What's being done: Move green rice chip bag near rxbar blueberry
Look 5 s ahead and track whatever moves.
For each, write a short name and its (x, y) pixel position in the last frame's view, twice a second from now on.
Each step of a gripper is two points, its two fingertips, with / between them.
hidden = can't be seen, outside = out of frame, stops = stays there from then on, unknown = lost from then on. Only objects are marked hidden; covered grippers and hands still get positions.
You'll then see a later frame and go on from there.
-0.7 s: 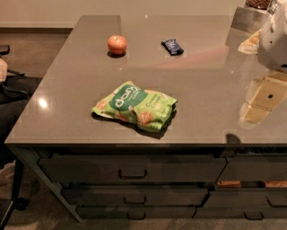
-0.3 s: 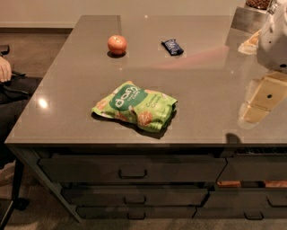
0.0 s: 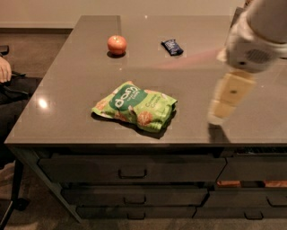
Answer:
green rice chip bag: (135, 107) (135, 107) (135, 107) (135, 107) (135, 107) (135, 107) (135, 107) (135, 106) (137, 100) (137, 92) (135, 86)
robot gripper: (214, 122)/(218, 58) (175, 116)/(186, 62) (149, 115)/(169, 67) (132, 116)/(158, 74) (120, 115)/(146, 78) (112, 114)/(138, 81) (114, 114)/(133, 85) (116, 114)/(129, 91) (120, 105)/(128, 90) (123, 90)/(128, 82) (123, 82)/(128, 74)

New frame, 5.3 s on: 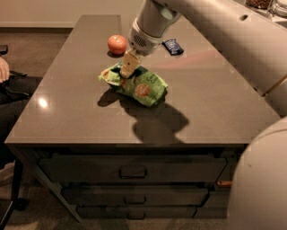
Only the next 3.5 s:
green rice chip bag: (134, 84) (145, 71) (158, 62) (167, 59) (171, 59) (175, 56) (180, 54) (186, 52)
robot gripper: (122, 80)/(127, 72) (134, 65)/(138, 58) (148, 55)/(152, 50) (157, 52)/(162, 47) (161, 52)/(166, 46) (166, 48)/(171, 43) (172, 46)/(177, 41) (179, 45)/(183, 40)

